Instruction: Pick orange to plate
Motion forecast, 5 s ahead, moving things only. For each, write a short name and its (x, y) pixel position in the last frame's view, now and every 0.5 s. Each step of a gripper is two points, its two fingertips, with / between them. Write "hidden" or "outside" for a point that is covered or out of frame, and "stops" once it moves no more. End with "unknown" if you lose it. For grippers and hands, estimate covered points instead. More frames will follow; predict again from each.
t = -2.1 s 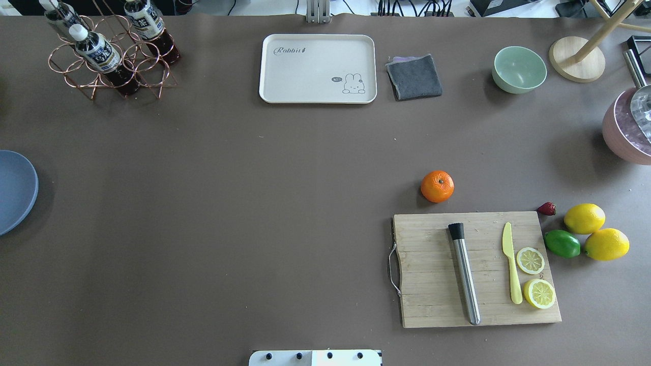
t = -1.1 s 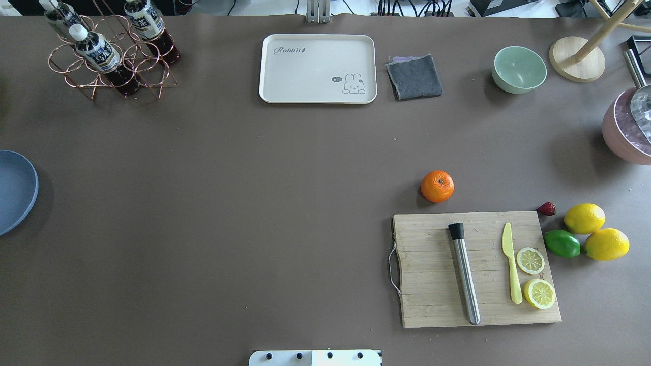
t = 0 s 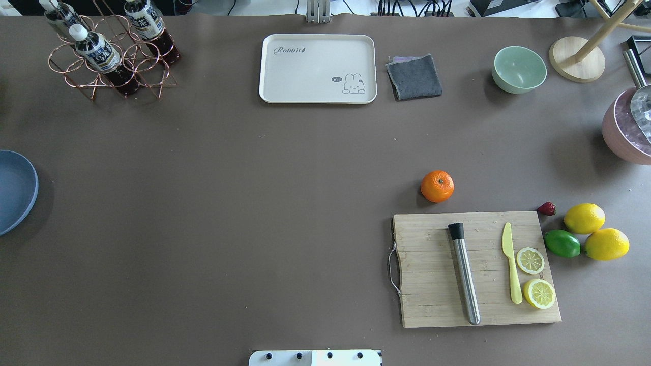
blue plate: (0, 194) (0, 194) (38, 182) (80, 168) (127, 160) (196, 182) (266, 204) (310, 223) (316, 233) stops
orange: (437, 186) (437, 186) (437, 186) (437, 186) (437, 186) (437, 186) (437, 186) (437, 186) (437, 186) (432, 183) (405, 176)
robot's left gripper: outside outside outside outside (84, 170)/(85, 169) (198, 190)/(200, 189) (249, 223)/(251, 222) (264, 239)/(265, 238) (268, 249)/(274, 247) (258, 253)/(288, 240) (250, 234)/(283, 219)
robot's right gripper: outside outside outside (631, 152)/outside (529, 145)/(562, 145) (442, 168)/(477, 169) (413, 189)/(449, 189) (416, 190)/(454, 188) (417, 193)/(452, 188) (418, 190)/(444, 187) (393, 179)/(418, 177)

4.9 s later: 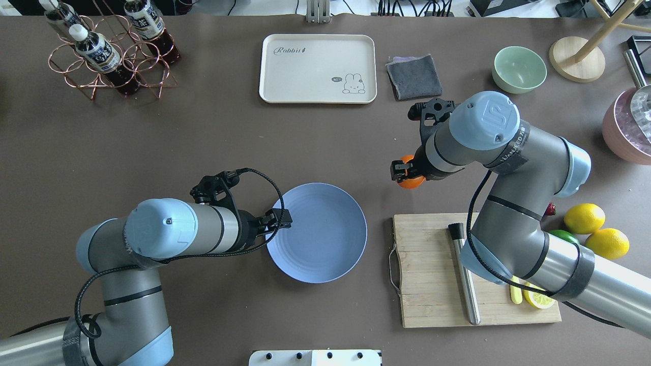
orange: (411, 172) (359, 207) (329, 235) (322, 241) stops
robot's left gripper: (253, 238)/(286, 223) (203, 198)/(237, 185) (167, 173)/(201, 163) (163, 172)/(197, 162) (162, 171)/(197, 161) (160, 167)/(194, 158) (100, 150)/(137, 144) outside/(14, 158) outside outside outside
robot's right gripper: (396, 179)/(422, 177) (345, 212)/(371, 211) (312, 249)/(340, 247) (309, 251)/(336, 248) (304, 249)/(331, 247) (303, 239)/(343, 235) (382, 184)/(422, 179) (536, 154)/(572, 142) outside outside outside

